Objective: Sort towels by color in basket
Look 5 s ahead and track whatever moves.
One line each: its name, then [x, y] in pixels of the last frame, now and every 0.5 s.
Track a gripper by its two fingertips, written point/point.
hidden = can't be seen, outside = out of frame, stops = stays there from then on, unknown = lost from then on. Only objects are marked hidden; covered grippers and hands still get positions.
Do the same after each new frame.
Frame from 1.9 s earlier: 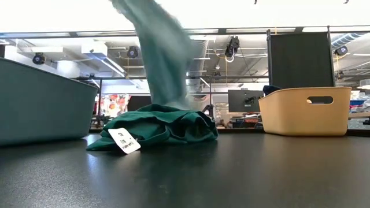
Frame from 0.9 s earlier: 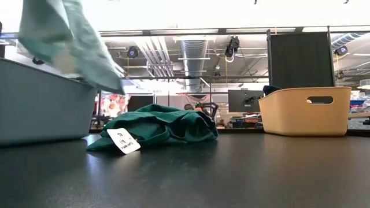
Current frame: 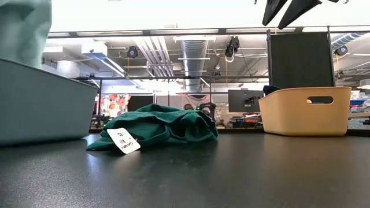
light green towel: [20, 35] [27, 41] [30, 51] [26, 66] [35, 72] [29, 68] hidden hidden hidden hidden hidden
left gripper: outside outside outside outside [7, 65]/[13, 65] [14, 95]/[20, 95] [21, 102]/[28, 102] [32, 113]/[40, 113] [25, 100]/[42, 99] [38, 71]/[55, 69] [68, 58]/[72, 55]
right gripper: [264, 25]/[280, 29] [268, 30]/[281, 31] [267, 31]/[278, 31] [261, 27]/[272, 28] [258, 27]/[270, 28] [256, 25]/[269, 28] [253, 25]/[266, 29] [251, 25]/[263, 29] [214, 20]/[224, 27] [189, 59]/[201, 62] [174, 90]/[186, 92]

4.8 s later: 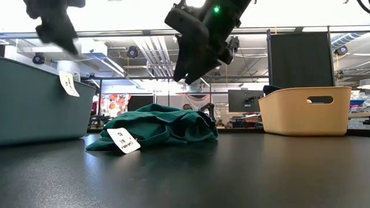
dark green towel: [156, 128] [156, 130] [155, 131] [174, 119] [223, 88] [258, 92] [294, 96] hidden [312, 98] hidden hidden
left gripper: [74, 55]/[78, 53] [58, 62]/[64, 59] [43, 68]/[50, 66] [48, 55]/[55, 53] [84, 12]/[87, 10] [93, 10]/[95, 9] [101, 9]/[104, 8] [110, 7]/[113, 6] [118, 6]/[121, 5] [132, 15]/[137, 10] [144, 20]/[148, 8]
right gripper: [175, 81]/[187, 84] [173, 102]/[183, 104] [172, 123]/[179, 124] [186, 116]/[191, 118] [223, 69]/[228, 71] [251, 87]/[257, 88] [279, 105]/[286, 106] [287, 111]/[296, 112] [281, 97]/[292, 98] [288, 103]/[300, 104] [292, 113]/[305, 114]

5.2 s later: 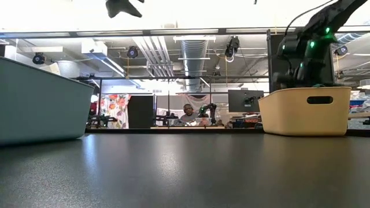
dark teal towel: hidden hidden hidden hidden [36, 35] [178, 71] [200, 109] [194, 130] [196, 132] [212, 104] [269, 57]
grey-blue basket: [42, 105] [42, 105] [42, 105] [49, 106] stops
left gripper: [142, 16]/[145, 2] outside outside [3, 58]/[9, 53] outside [210, 19]/[216, 17] [184, 63]/[189, 61] [146, 44]/[152, 34] [122, 28]/[125, 13] [109, 32]/[111, 18] [108, 36]/[111, 25]
right gripper: [286, 107]/[301, 110] [272, 41]/[283, 56] [263, 6]/[264, 15] [249, 0]/[247, 14] [239, 1]/[242, 21] [236, 0]/[237, 23] [242, 30]/[241, 50] [214, 92]/[216, 101] [210, 124]/[215, 127] [218, 97]/[224, 99] [265, 49]/[270, 52]

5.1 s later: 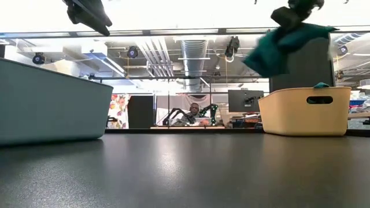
dark green towel: [312, 101] [312, 101] [312, 101] [302, 95] [312, 101] stops
dark teal towel: [284, 47] [309, 70] hidden hidden hidden [294, 93] [298, 97] hidden hidden hidden hidden
left gripper: [109, 36]/[112, 25] [109, 35]/[112, 24] [105, 35]/[110, 20] [106, 35]/[110, 21] [89, 15]/[93, 3] [58, 5]/[61, 0] outside outside outside outside outside
right gripper: [279, 42]/[284, 44] [294, 76]/[300, 77] [282, 117]/[288, 117] [277, 122]/[284, 122] [275, 107]/[287, 108] [270, 94]/[287, 96] [272, 96]/[284, 98] [279, 91]/[288, 92] [284, 99]/[292, 100] [272, 87]/[281, 92] [263, 40]/[274, 48]

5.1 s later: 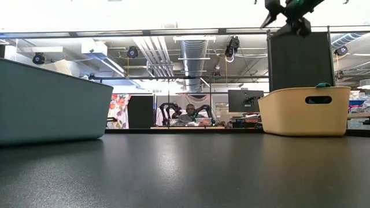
left gripper: outside outside outside outside [12, 65]/[18, 65] [19, 85]/[27, 85] [35, 100]/[48, 100] [35, 109]/[57, 110] [30, 87]/[54, 88] [56, 47]/[74, 45] [75, 13]/[103, 10]
right gripper: [261, 28]/[272, 36] [256, 17]/[265, 26] [253, 15]/[259, 25] [251, 20]/[258, 29] [251, 24]/[258, 33] [247, 31]/[255, 40] [243, 36]/[251, 45] [243, 36]/[251, 45] [244, 35]/[252, 44] [242, 29]/[248, 39] [247, 22]/[249, 28]

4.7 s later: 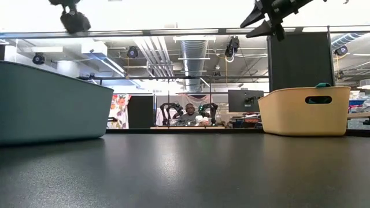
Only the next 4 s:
left gripper: [69, 31]/[86, 28] [78, 5]/[112, 2] [87, 5]/[105, 8] [89, 1]/[94, 9] [79, 14]/[87, 22] [86, 29]/[92, 36] [87, 31]/[93, 39] [88, 33]/[94, 41] [88, 35]/[95, 43]
right gripper: [240, 27]/[246, 36] [250, 19]/[250, 24] [279, 15]/[280, 20] [312, 6]/[313, 12] [312, 14]/[306, 20] [311, 21]/[306, 26] stops

